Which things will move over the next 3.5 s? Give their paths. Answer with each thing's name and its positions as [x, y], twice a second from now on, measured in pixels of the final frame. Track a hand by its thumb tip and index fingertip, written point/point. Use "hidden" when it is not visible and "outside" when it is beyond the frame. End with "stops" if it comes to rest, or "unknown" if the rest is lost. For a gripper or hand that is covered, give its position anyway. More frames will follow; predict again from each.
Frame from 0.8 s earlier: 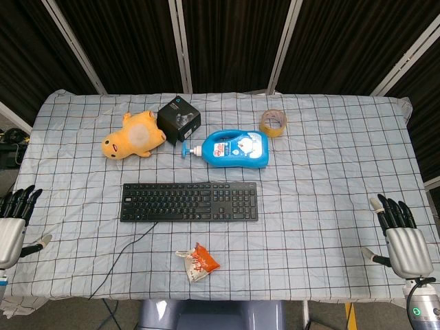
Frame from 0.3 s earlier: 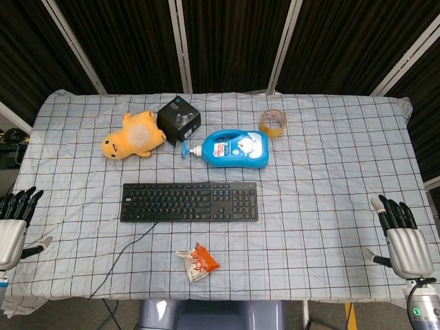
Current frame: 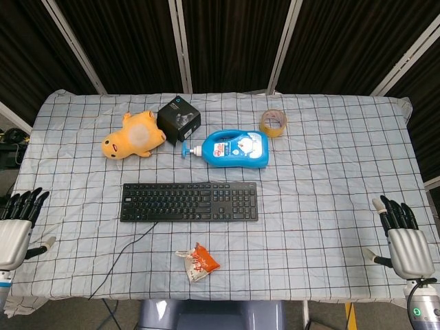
left robot hand: [54, 238]/[47, 192] [86, 219]/[96, 187] [124, 216]/[137, 191] [149, 222]/[164, 201] [155, 229]/[172, 208] stops

